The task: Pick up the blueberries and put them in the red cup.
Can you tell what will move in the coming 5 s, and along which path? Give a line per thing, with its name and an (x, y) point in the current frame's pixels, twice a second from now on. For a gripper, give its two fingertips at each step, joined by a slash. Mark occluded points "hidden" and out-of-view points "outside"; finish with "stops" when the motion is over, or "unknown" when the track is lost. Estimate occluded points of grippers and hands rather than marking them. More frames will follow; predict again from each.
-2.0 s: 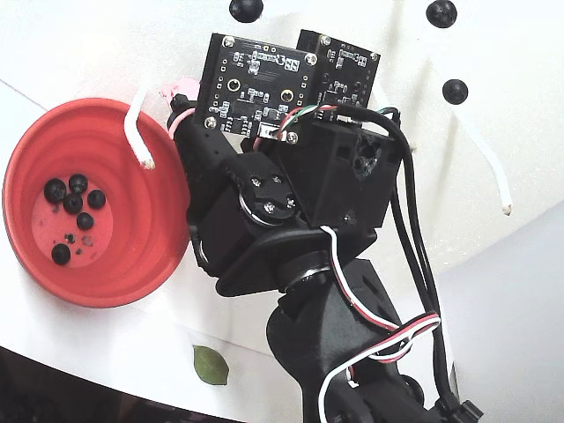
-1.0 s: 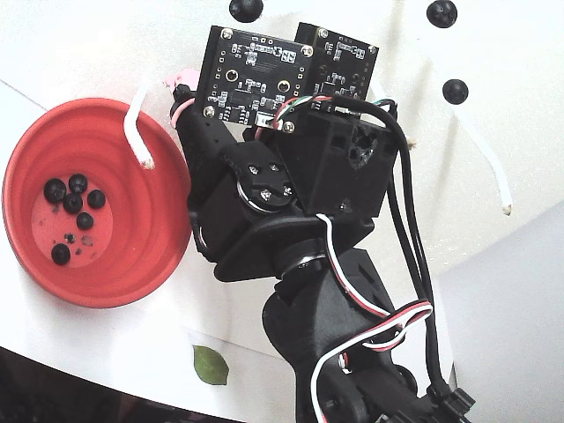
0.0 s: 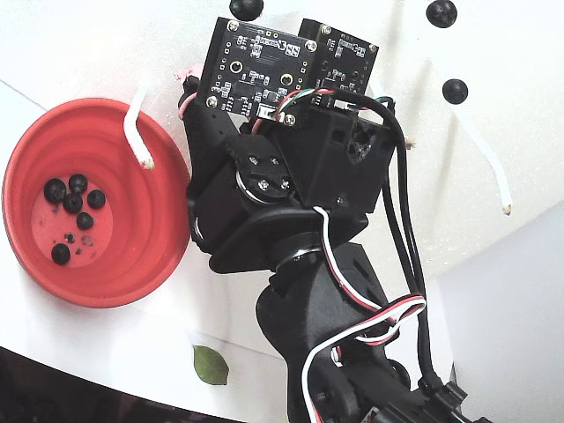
blueberry: hidden hidden hidden hidden hidden (239, 164) (231, 175) (218, 194) (149, 207) (52, 226) (41, 208)
black gripper with pink fingertips: (194, 71)/(227, 84) (191, 77)/(224, 88) (194, 81)/(227, 92) (201, 96)/(235, 108) (206, 121)/(241, 131) (212, 145)/(248, 155) (205, 164)/(242, 173) (189, 182)/(229, 187) (158, 187)/(202, 193) (137, 188)/(190, 192) (175, 190)/(224, 201)

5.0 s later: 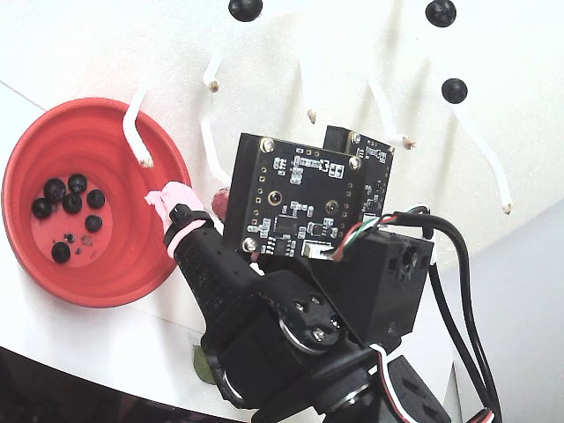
black gripper with pink fingertips: (175, 190)/(224, 201) (244, 199)/(292, 212) (304, 244)/(347, 256) (339, 256)/(375, 269) (385, 268)/(416, 282) (432, 234)/(458, 252) (443, 210)/(471, 230) (445, 173)/(473, 195) (450, 137)/(481, 162) (452, 106)/(484, 133) (435, 90)/(469, 116)

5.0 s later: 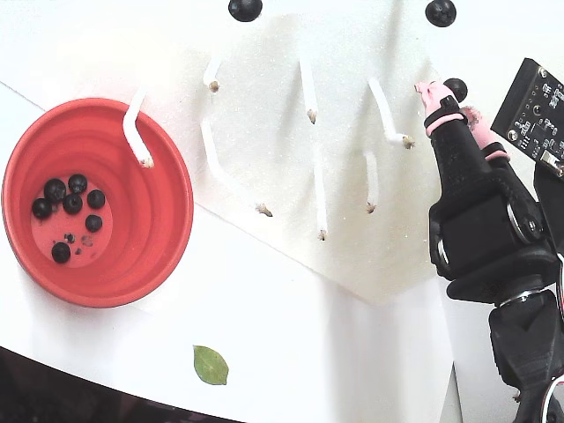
blueberry: (455, 91) (452, 85) (454, 87) (455, 89) (455, 90) (454, 91) (455, 100) (466, 117) (476, 135) (470, 151) (453, 170)
black gripper with pink fingertips: (435, 90)/(469, 116) (430, 77)/(466, 104) (432, 73)/(467, 101) (436, 72)/(469, 99) (439, 74)/(469, 99) (439, 76)/(467, 100) (440, 84)/(468, 108) (449, 99)/(476, 126) (458, 115)/(485, 143) (454, 137)/(482, 163) (439, 161)/(470, 184)

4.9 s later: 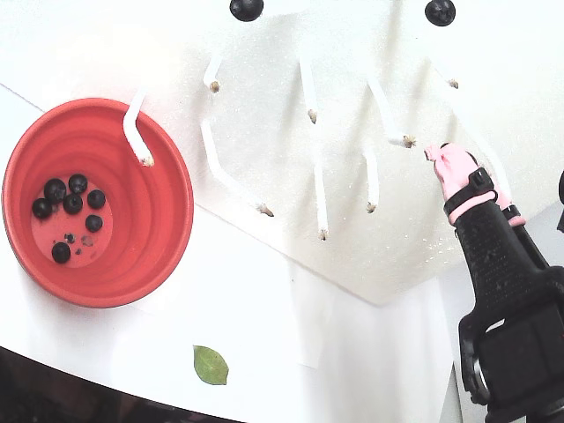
blueberry: (464, 165) (408, 190) (352, 214) (247, 228) (197, 214) (159, 201) (119, 189) (95, 182) stops
black gripper with pink fingertips: (451, 155)/(480, 180) (391, 183)/(427, 199) (331, 210)/(373, 217) (225, 224)/(271, 229) (174, 210)/(220, 213) (203, 203)/(248, 209) (248, 200)/(293, 210) (299, 201)/(340, 213) (349, 208)/(385, 221) (396, 194)/(429, 211) (464, 158)/(491, 184)

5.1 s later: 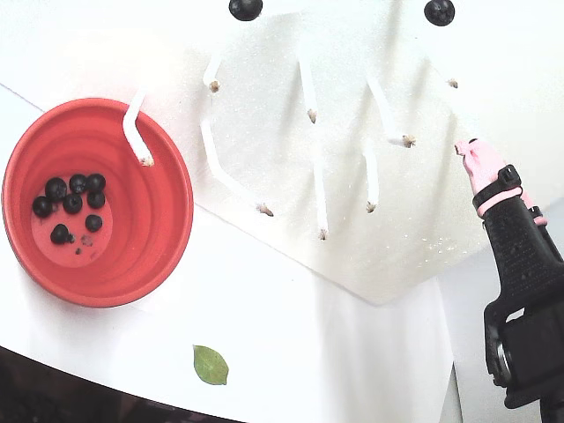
blueberry: (441, 12) (441, 12) (441, 12) (441, 12) (440, 12) (435, 10) (430, 8) (430, 6) (431, 6) (433, 7) (436, 9)
black gripper with pink fingertips: (478, 150)/(504, 178) (451, 111)/(479, 138) (445, 71)/(476, 100) (441, 38)/(473, 65) (433, 20)/(467, 46) (421, 11)/(457, 34) (410, 2)/(447, 22) (407, 0)/(444, 18) (406, 0)/(442, 16) (410, 0)/(444, 16) (413, 0)/(446, 20)

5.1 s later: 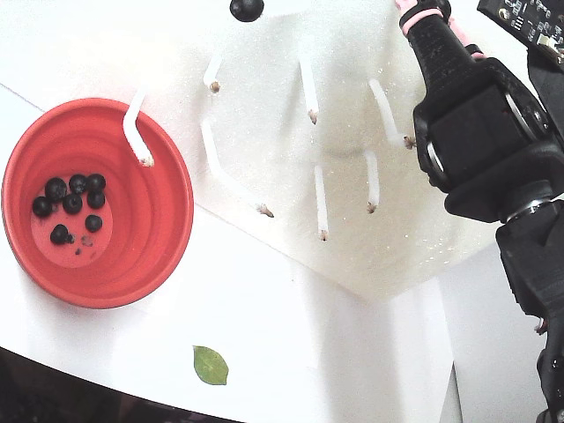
blueberry: (437, 10) (470, 26) (461, 59) (425, 88) (377, 117) (304, 141) (239, 171) (174, 201) (115, 219) (70, 229) (70, 229)
black gripper with pink fingertips: (413, 0)/(447, 20) (441, 6)/(477, 35) (432, 44)/(466, 71) (393, 78)/(433, 98) (342, 111)/(390, 133) (264, 141)/(323, 154) (204, 173)/(260, 181) (144, 206)/(197, 207) (119, 226)/(177, 225) (149, 225)/(206, 225) (182, 209)/(235, 211)

